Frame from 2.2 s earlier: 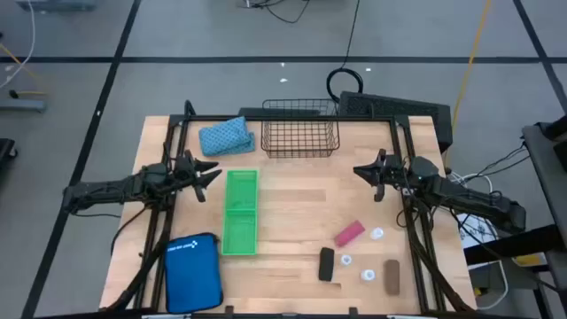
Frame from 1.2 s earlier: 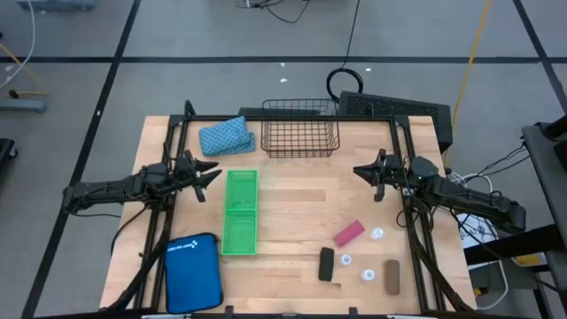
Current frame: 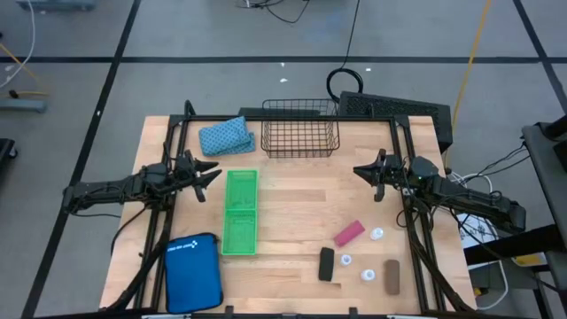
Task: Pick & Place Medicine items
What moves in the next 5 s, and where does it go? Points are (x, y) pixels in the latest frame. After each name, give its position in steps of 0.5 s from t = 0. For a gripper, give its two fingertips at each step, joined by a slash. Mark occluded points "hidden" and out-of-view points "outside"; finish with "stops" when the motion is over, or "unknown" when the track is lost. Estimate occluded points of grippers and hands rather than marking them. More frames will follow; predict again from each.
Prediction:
robot's left gripper: (220, 164)/(222, 171) (220, 164)/(222, 171) (220, 164)/(222, 171) (220, 164)/(222, 171) (220, 164)/(222, 171) (220, 164)/(222, 171) (215, 156)/(217, 162) (210, 144)/(214, 150) (215, 117)/(232, 129) (221, 121)/(236, 131) (195, 135)/(209, 139)

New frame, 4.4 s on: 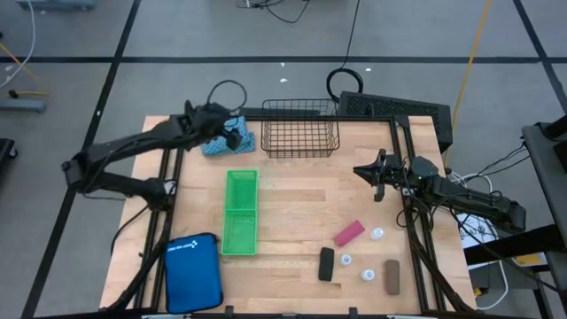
blue patterned cloth: (227, 137) (227, 137) (227, 137) (228, 136) (229, 136) (230, 135) (231, 134) (231, 133) (233, 121) (246, 104) (279, 100)
robot's left gripper: (222, 117)/(238, 128) (196, 129)/(210, 136) (199, 139)/(212, 138) (197, 147)/(210, 143) (205, 147)/(214, 141) (210, 143)/(217, 139) (210, 142)/(213, 141) (211, 137)/(214, 136) (212, 123)/(215, 123) (214, 99)/(217, 99) (255, 97)/(258, 98)

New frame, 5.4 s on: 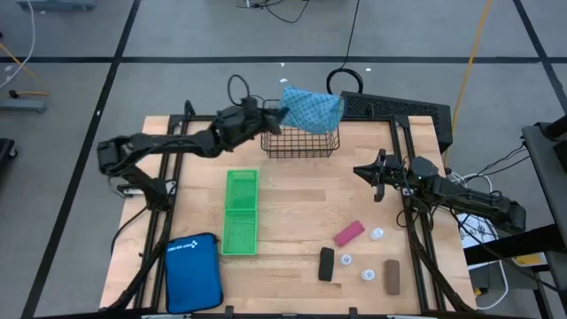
blue patterned cloth: (311, 109) (311, 116) (299, 125) (290, 133) stops
robot's left gripper: (286, 108)/(288, 109) (287, 116)/(290, 115) (276, 122)/(280, 122) (270, 121)/(281, 122) (271, 118)/(278, 122) (276, 128)/(277, 128) (275, 134)/(275, 135) (279, 138)/(280, 139) (272, 106)/(273, 108) (227, 92)/(228, 94) (163, 107)/(165, 108)

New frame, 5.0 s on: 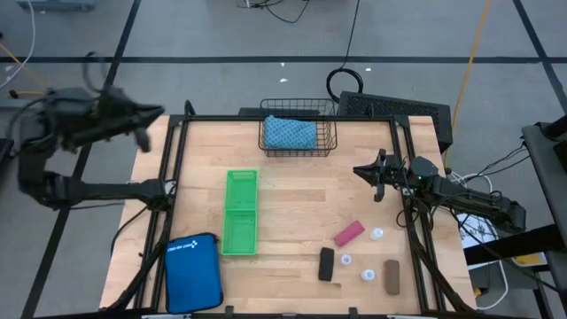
robot's left gripper: (163, 107)/(165, 108) (180, 127)/(181, 128) (223, 154)/(223, 156) (220, 185)/(219, 187) (224, 180)/(224, 183) stops
robot's right gripper: (353, 171)/(353, 171) (353, 171)/(353, 171) (353, 171)/(353, 171) (353, 171)/(353, 171) (353, 171)/(353, 171) (353, 171)/(353, 171) (358, 167)/(358, 166) (367, 162)/(367, 161) (350, 204)/(342, 189) (350, 226)/(347, 212) (355, 236)/(351, 224)

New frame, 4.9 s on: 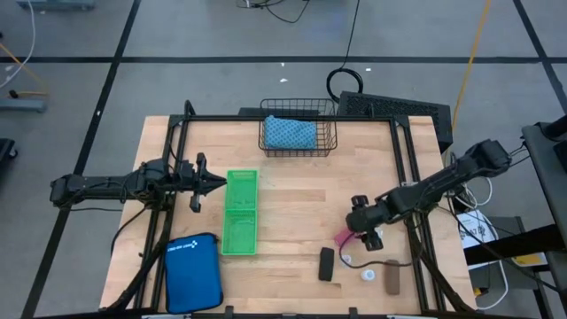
pink bandage roll: (349, 233) (344, 229) (318, 197) (300, 176) (296, 175) (295, 179) (295, 179) (294, 179) (291, 177) (283, 167) (284, 173)
robot's left gripper: (227, 181)/(227, 183) (227, 181)/(227, 183) (227, 181)/(227, 183) (226, 176)/(226, 178) (234, 171)/(234, 174) (279, 169)/(279, 184) (289, 172)/(289, 188) (290, 170)/(291, 184) (290, 173)/(290, 178) (275, 165)/(275, 170) (278, 171)/(277, 175)
robot's right gripper: (355, 237)/(352, 224) (348, 228)/(345, 221) (322, 197)/(322, 191) (300, 178)/(301, 173) (298, 178)/(299, 174) (298, 182)/(299, 177) (297, 182)/(298, 177) (297, 183)/(298, 178) (301, 184)/(302, 176) (306, 174)/(308, 165) (293, 178)/(295, 164)

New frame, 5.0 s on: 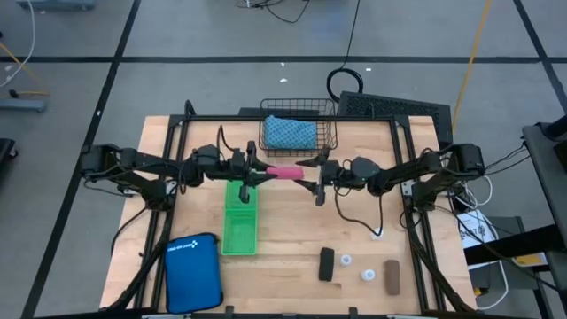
pink bandage roll: (284, 173) (284, 175) (284, 175) (283, 175) (283, 175) (268, 178) (250, 181) (237, 185) (246, 190) (245, 192) (241, 192)
robot's left gripper: (278, 171)/(277, 175) (278, 172)/(277, 176) (270, 171)/(270, 182) (280, 167)/(281, 180) (282, 171)/(282, 179) (264, 166)/(266, 169) (234, 184)/(236, 184) (232, 186)/(239, 185) (230, 184)/(241, 184) (230, 173)/(241, 177) (219, 138)/(226, 153)
robot's right gripper: (293, 178)/(295, 164) (294, 178)/(294, 170) (294, 176)/(294, 175) (292, 176)/(292, 175) (292, 177)/(292, 174) (295, 182)/(295, 172) (296, 178)/(296, 169) (296, 181)/(296, 173) (296, 181)/(296, 173) (297, 181)/(298, 173) (331, 185)/(330, 177)

